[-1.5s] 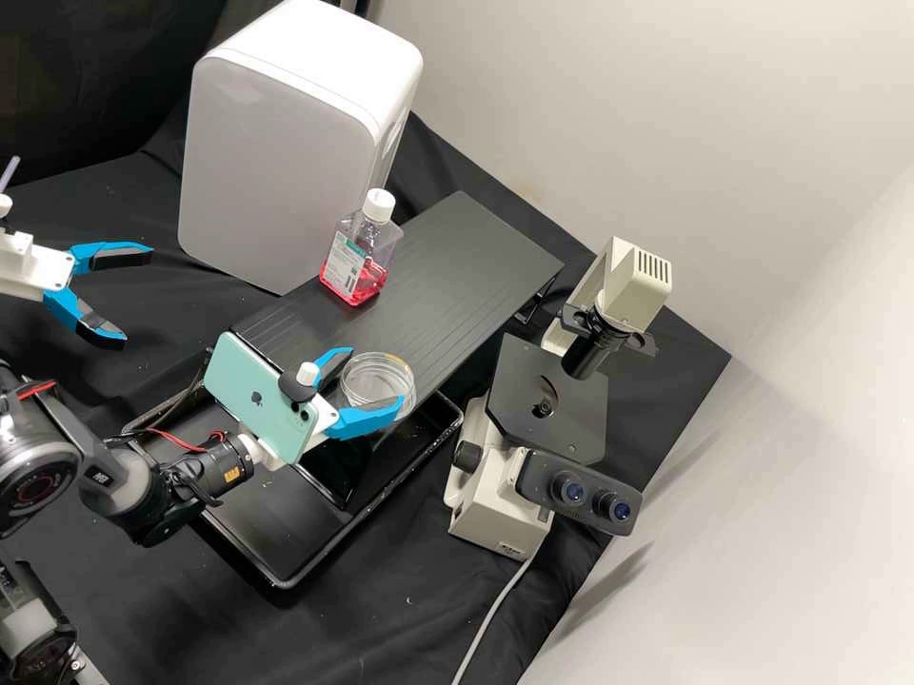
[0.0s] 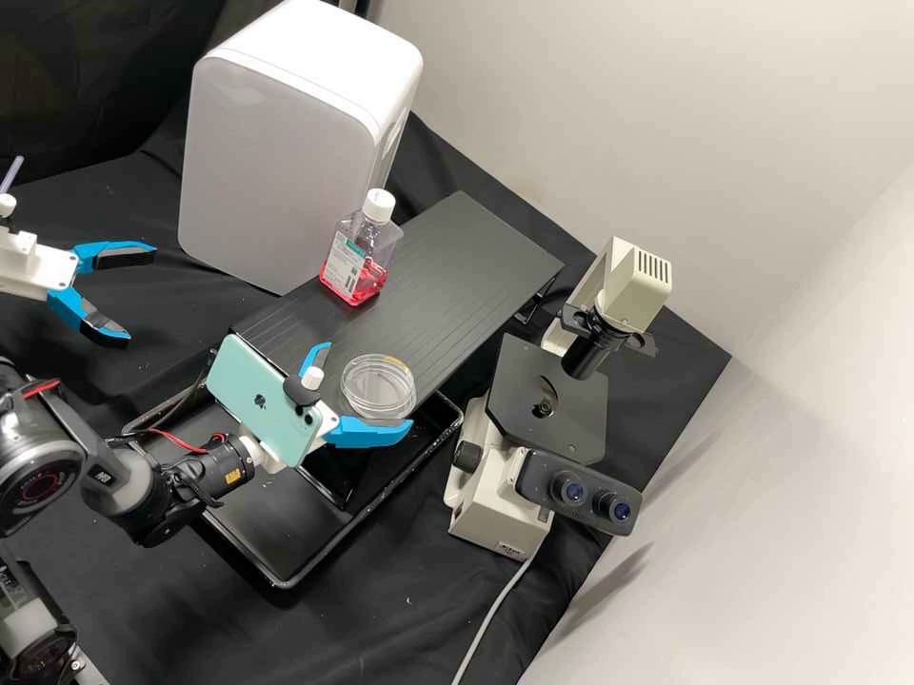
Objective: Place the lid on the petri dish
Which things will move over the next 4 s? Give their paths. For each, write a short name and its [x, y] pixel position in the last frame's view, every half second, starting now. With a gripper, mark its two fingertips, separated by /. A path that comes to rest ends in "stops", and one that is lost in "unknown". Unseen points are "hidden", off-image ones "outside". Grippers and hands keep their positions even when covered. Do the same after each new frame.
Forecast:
clear petri dish lid: [378, 384] [378, 384] [378, 384] [381, 385] [387, 388] [376, 376] [349, 360] [342, 359] [359, 371]
clear petri dish base: [377, 391] [377, 391] [377, 391] [379, 392] [385, 393] [374, 381] [348, 365] [341, 365] [356, 377]
right gripper: [331, 345]/[413, 422] [337, 349]/[414, 426] [344, 352]/[415, 429] [353, 356]/[415, 428] [362, 361]/[412, 421] [352, 351]/[400, 406] [322, 337]/[375, 390] [315, 337]/[368, 389] [333, 347]/[384, 400]

